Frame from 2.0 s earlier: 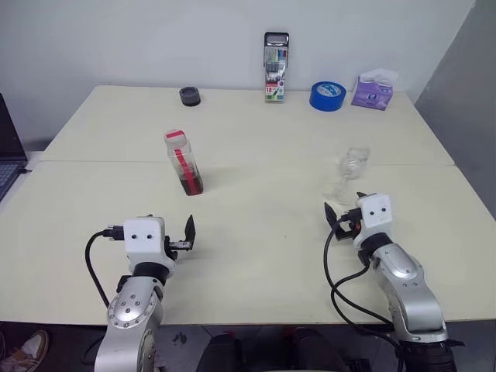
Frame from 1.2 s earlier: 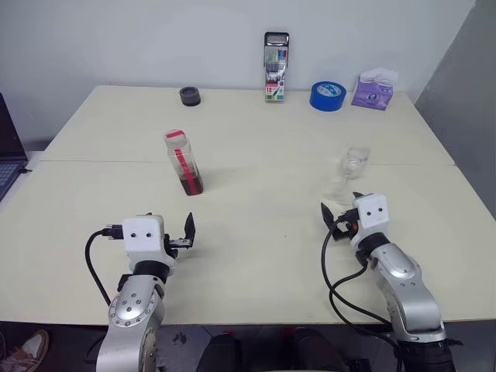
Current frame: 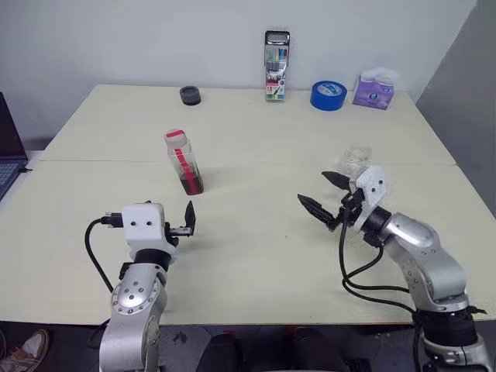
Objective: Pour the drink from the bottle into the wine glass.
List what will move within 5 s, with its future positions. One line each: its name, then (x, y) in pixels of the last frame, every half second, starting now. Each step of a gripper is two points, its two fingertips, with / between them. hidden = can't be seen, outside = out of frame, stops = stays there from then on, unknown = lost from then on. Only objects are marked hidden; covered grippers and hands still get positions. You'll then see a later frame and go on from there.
clear bottle with dark drink: (185, 163) (185, 163) (185, 163) (185, 163) (185, 163) (185, 163) (186, 162) (199, 162) (229, 161) (261, 182) (274, 191)
white bottle cap with red stripe: (176, 137) (176, 137) (176, 137) (176, 137) (176, 137) (176, 137) (177, 137) (192, 135) (223, 133) (260, 152) (275, 160)
left gripper: (149, 201)/(191, 200) (152, 184)/(193, 185) (157, 172)/(198, 173) (164, 165)/(205, 166) (166, 160)/(205, 161) (166, 151)/(206, 151) (168, 141)/(202, 141) (186, 141)/(212, 143) (220, 138)/(245, 145) (264, 159)/(280, 173) (283, 166)/(297, 183)
right gripper: (298, 195)/(322, 172) (281, 198)/(295, 168) (274, 197)/(286, 166) (271, 196)/(284, 164) (270, 195)/(282, 163) (269, 195)/(281, 162) (269, 194)/(281, 161) (265, 187)/(279, 155) (255, 172)/(273, 141) (251, 164)/(268, 136) (252, 157)/(265, 140)

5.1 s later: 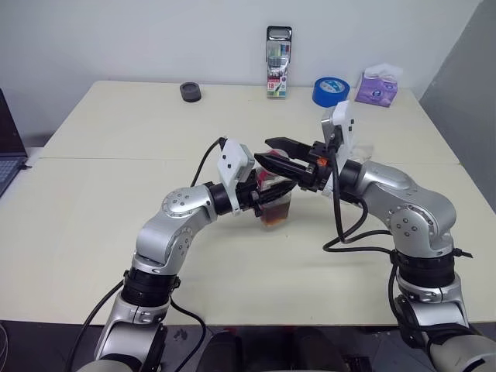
clear bottle with dark drink: (274, 191) (264, 188) (258, 193) (257, 185) (261, 187) (254, 190) (254, 191) (257, 188) (260, 189) (264, 191) (264, 191)
white bottle cap with red stripe: (275, 160) (263, 157) (257, 160) (253, 153) (260, 156) (251, 154) (253, 157) (255, 154) (259, 155) (263, 160) (264, 159)
left gripper: (284, 166)/(298, 182) (277, 164)/(289, 180) (274, 170)/(284, 189) (267, 162)/(279, 179) (272, 163)/(285, 180) (270, 164)/(281, 182) (270, 167)/(281, 185) (270, 164)/(283, 182) (274, 165)/(286, 183) (280, 169)/(291, 188) (280, 168)/(291, 187)
right gripper: (253, 156)/(264, 141) (242, 155)/(249, 139) (250, 168)/(246, 133) (240, 168)/(253, 133) (242, 160)/(250, 142) (236, 164)/(235, 141) (281, 169)/(284, 138) (240, 161)/(256, 132) (240, 158)/(250, 136) (249, 164)/(247, 144) (246, 164)/(251, 139)

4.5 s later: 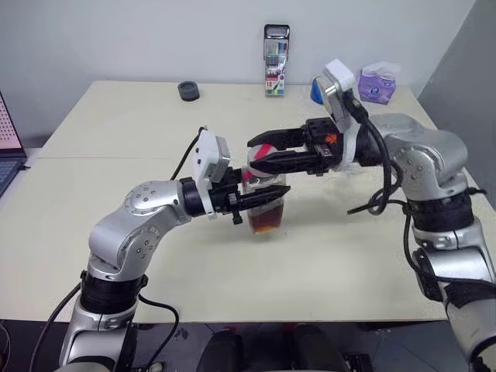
white bottle cap with red stripe: (263, 160) (264, 159) (264, 158) (264, 157) (263, 158) (263, 157) (263, 156) (263, 156) (263, 155) (263, 149) (277, 113)
right gripper: (249, 164)/(247, 144) (246, 164)/(251, 139) (244, 164)/(254, 133) (244, 164)/(258, 129) (253, 164)/(266, 128) (257, 169)/(268, 134) (250, 171)/(262, 135) (248, 172)/(259, 137) (245, 173)/(256, 139) (243, 160)/(252, 132) (257, 117)/(265, 98)

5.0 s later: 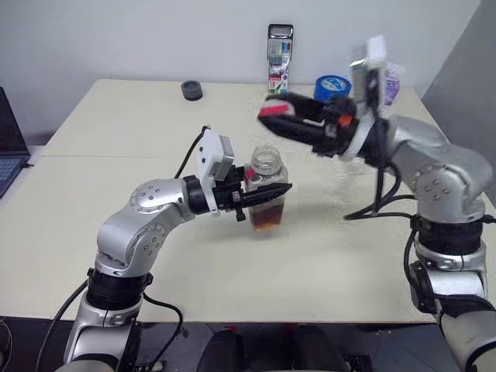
clear bottle with dark drink: (267, 188) (267, 190) (268, 191) (267, 193) (254, 185) (206, 155) (160, 160) (163, 167) stops
white bottle cap with red stripe: (277, 113) (311, 151) (346, 188) (367, 210) (367, 210) (367, 210) (367, 210) (367, 210) (367, 210) hidden hidden
left gripper: (281, 167)/(293, 184) (283, 168)/(294, 187) (284, 170)/(295, 189) (283, 172)/(294, 190) (266, 163)/(279, 180) (198, 135)/(223, 141) (144, 137)/(169, 139) (148, 145)/(172, 147) (143, 152)/(182, 155) (150, 181)/(188, 184) (157, 189)/(191, 204)
right gripper: (257, 117)/(265, 98) (294, 150)/(305, 138) (331, 184)/(346, 177) (351, 195)/(379, 190) (348, 165)/(379, 155) (293, 174)/(305, 144) (264, 169)/(274, 137) (261, 167)/(272, 136) (262, 166)/(274, 135) (279, 198)/(291, 170) (311, 193)/(324, 173)

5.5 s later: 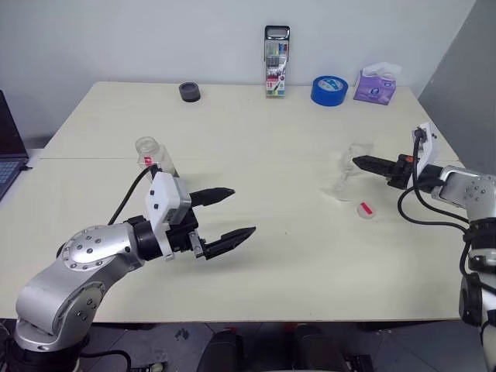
clear bottle with dark drink: (163, 169) (163, 169) (163, 169) (163, 169) (163, 169) (160, 170) (153, 175) (161, 179) (157, 179) stops
clear wine glass: (350, 173) (350, 173) (350, 172) (348, 167) (317, 150) (238, 124) (244, 149) (254, 161) (260, 166) (242, 163) (245, 162)
left gripper: (236, 191)/(257, 227) (233, 196)/(254, 232) (230, 202)/(252, 237) (229, 203)/(252, 238) (223, 205)/(247, 237) (189, 217)/(223, 237) (162, 228)/(204, 237) (164, 230)/(206, 239) (165, 227)/(206, 236) (163, 226)/(204, 235) (161, 227)/(202, 235)
right gripper: (352, 160)/(358, 164) (343, 167)/(353, 174) (332, 170)/(345, 182) (329, 168)/(339, 177) (308, 167)/(313, 167) (237, 150)/(244, 146) (244, 170)/(251, 166) (251, 179)/(259, 176) (252, 183)/(261, 179) (236, 181)/(247, 175) (235, 188)/(256, 172)

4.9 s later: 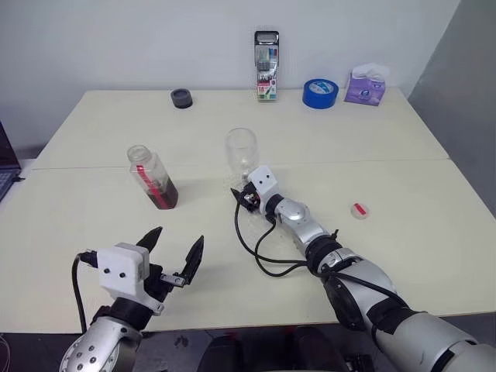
clear bottle with dark drink: (153, 178) (158, 175) (159, 174) (163, 171) (163, 171) (165, 172) (177, 150) (195, 114) (201, 114) (204, 111) (208, 102)
clear wine glass: (243, 163) (250, 160) stops
left gripper: (162, 226)/(203, 235) (155, 227)/(196, 233) (131, 212)/(173, 213) (136, 195)/(176, 196) (147, 181)/(183, 185) (155, 173)/(182, 175) (169, 148)/(192, 155) (190, 109)/(209, 125) (193, 100)/(207, 122) (194, 86)/(203, 114) (191, 79)/(196, 105)
right gripper: (230, 188)/(252, 172) (254, 192)/(271, 174) (284, 217)/(297, 187) (277, 227)/(284, 191) (277, 221)/(286, 188) (277, 216)/(288, 184) (278, 200)/(293, 169) (279, 174)/(300, 143) (276, 172)/(299, 143) stops

